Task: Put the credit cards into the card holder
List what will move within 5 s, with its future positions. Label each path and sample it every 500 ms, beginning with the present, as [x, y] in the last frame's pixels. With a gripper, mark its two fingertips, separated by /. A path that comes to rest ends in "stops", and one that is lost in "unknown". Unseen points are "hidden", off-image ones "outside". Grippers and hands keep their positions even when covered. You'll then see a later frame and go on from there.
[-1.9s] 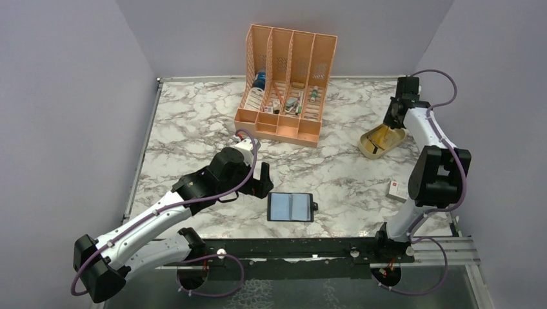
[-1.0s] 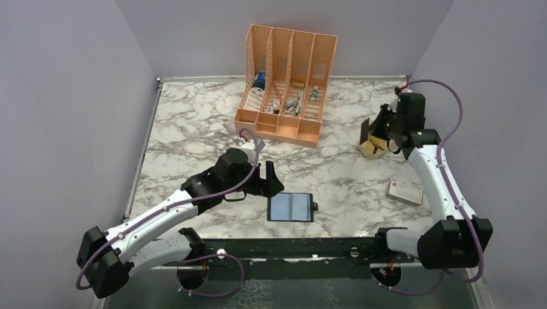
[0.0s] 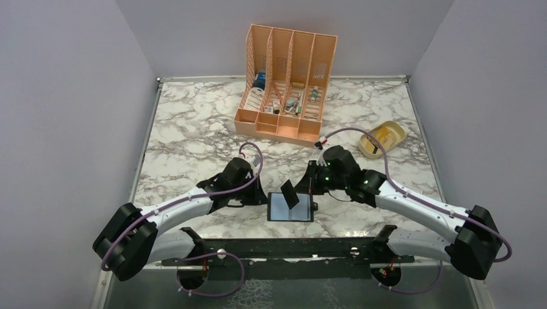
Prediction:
black credit card: [290, 194] [292, 200] [296, 207] [296, 208] [295, 208] [293, 208] [290, 208] [286, 208] stops
robot's right gripper: [295, 188]/[295, 189] [296, 196]/[297, 196] [303, 204]/[303, 204] [304, 204]/[305, 204] [302, 203]/[303, 203] [301, 206]/[301, 206] [302, 203]/[303, 203] [297, 206]/[298, 206] [289, 204]/[291, 205] stops

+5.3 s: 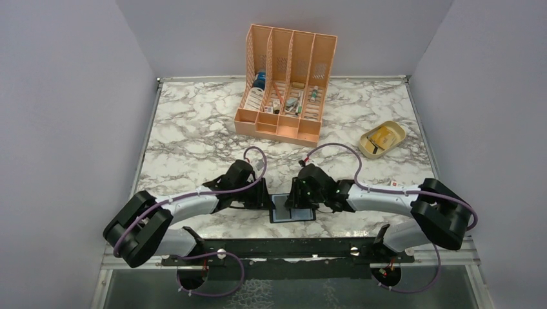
robot's left gripper: [271, 207]/[275, 207] [266, 185]/[284, 187] [255, 176]/[275, 183] [251, 175]/[272, 183] stops
robot's right gripper: [286, 204]/[291, 204] [294, 166]/[302, 166] [345, 133]/[355, 134] [371, 134]/[380, 133] [373, 133]/[382, 131] [371, 135]/[380, 133] [371, 139]/[380, 137] [371, 137]/[379, 136] [372, 137]/[378, 136] [375, 136]/[379, 135] [375, 141]/[381, 140]

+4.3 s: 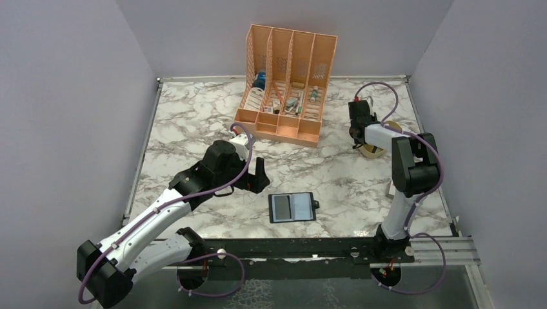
robot's right gripper: [374, 137]/[379, 136] [375, 139]/[381, 138] [376, 143]/[385, 141] [378, 142]/[382, 141] [381, 133]/[383, 133] [379, 135]/[383, 135] [378, 142]/[387, 141] [378, 145]/[388, 142] [381, 143]/[387, 141] [384, 142]/[385, 141] [381, 138]/[382, 138]

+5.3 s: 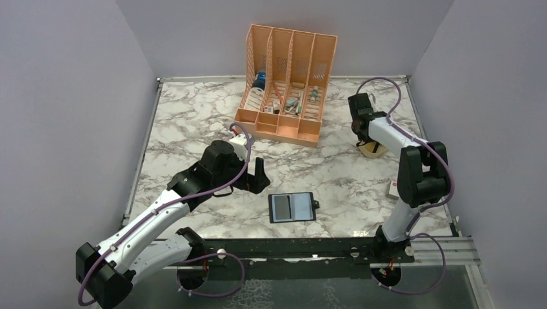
gold credit card with black stripe: [368, 142] [370, 141] hidden hidden [300, 190] [291, 199] [289, 194] [288, 187] stops
robot's left gripper: [248, 173]/[269, 182] [248, 173]/[269, 182] [253, 170]/[270, 181] [264, 167]/[274, 183] [280, 175]/[282, 196] [291, 183]/[288, 200] [287, 199]/[287, 199] [287, 186]/[287, 186] [288, 173]/[288, 173] [291, 172]/[292, 173] [295, 186]/[296, 189]
robot's right gripper: [381, 138]/[381, 138] [382, 138]/[383, 138] [353, 143]/[354, 143] [314, 174]/[315, 174] [309, 195]/[310, 194] [301, 202]/[301, 202] [295, 201]/[296, 200] [298, 191]/[307, 186] [291, 182]/[297, 181] [295, 171]/[295, 171] [294, 184]/[294, 184]

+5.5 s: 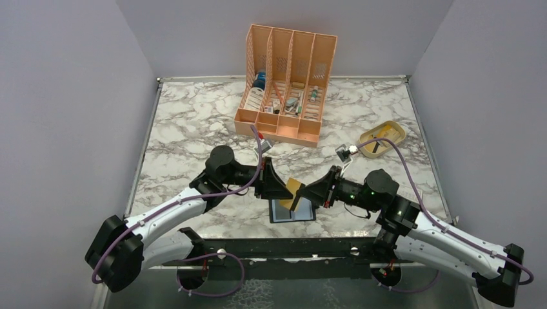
gold credit card with black stripe: [291, 194] [292, 195] [290, 193] [286, 198] [284, 201] [284, 204] [285, 205] [287, 206] stops
robot's left gripper: [293, 193]/[293, 194] [291, 194]/[291, 194] [289, 188]/[289, 188] [286, 194]/[286, 194] [285, 201]/[285, 201] [285, 203]/[285, 203] [286, 204]/[286, 204] [287, 205]/[287, 205] stops
robot's right gripper: [297, 191]/[297, 191] [298, 193]/[298, 192] [302, 191]/[309, 190] [304, 200]/[314, 199] [303, 201]/[312, 199] [307, 203]/[313, 202] [307, 203]/[312, 202] [307, 203]/[312, 203] [309, 204]/[313, 203] [310, 205]/[317, 204] [310, 208]/[316, 207]

